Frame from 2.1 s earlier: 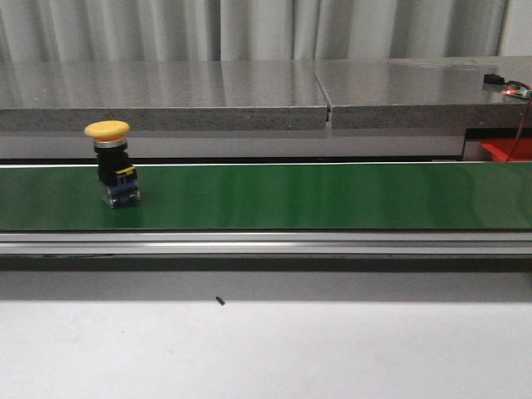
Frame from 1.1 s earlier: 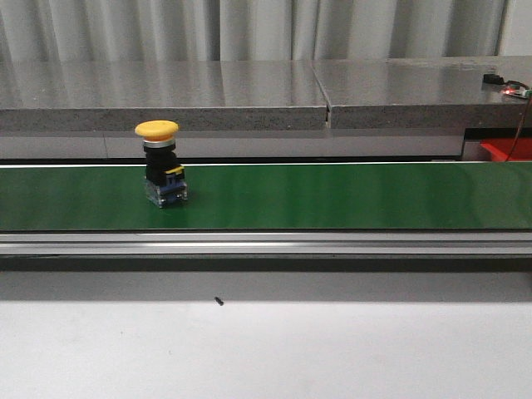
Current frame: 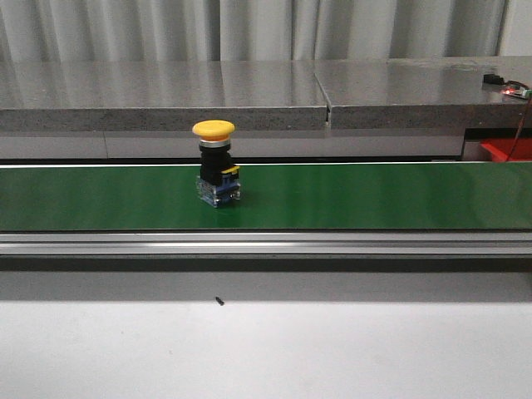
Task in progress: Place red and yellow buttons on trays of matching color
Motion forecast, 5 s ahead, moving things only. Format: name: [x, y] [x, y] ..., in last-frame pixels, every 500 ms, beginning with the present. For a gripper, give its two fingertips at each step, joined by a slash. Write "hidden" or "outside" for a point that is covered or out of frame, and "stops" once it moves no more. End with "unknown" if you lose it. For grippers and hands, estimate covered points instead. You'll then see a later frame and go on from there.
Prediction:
yellow push button: [217, 164] [242, 163] [266, 163] [292, 163] [319, 162] [344, 162] [370, 162] [395, 161] hidden hidden hidden
yellow push button: hidden hidden [10, 165] [20, 164] [41, 163] [63, 163] [87, 163] [112, 162] [138, 162] [164, 162] [191, 162]
robot's right gripper: outside outside outside outside outside outside outside [431, 107]/[482, 109] [405, 133]/[447, 132] [425, 128]/[453, 129] outside

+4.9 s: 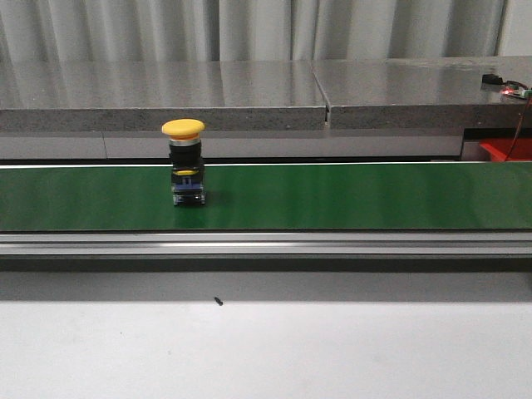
yellow push button: [185, 162] [214, 162] [241, 162] [267, 161] [293, 161] [320, 160] [347, 160] [373, 160] [393, 160] [416, 155] [432, 147]
robot's right gripper: outside outside outside outside outside outside [516, 82]/outside [399, 134]/[451, 136] [380, 135]/[428, 137] [388, 137]/[417, 138] [471, 89]/[503, 95]

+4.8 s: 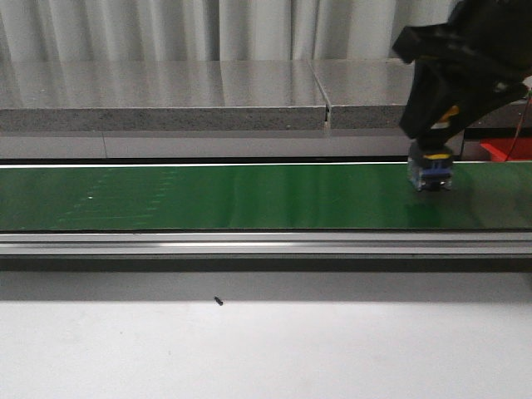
robot's right gripper: [410, 126]/[439, 129] outside outside outside outside outside outside outside outside outside outside

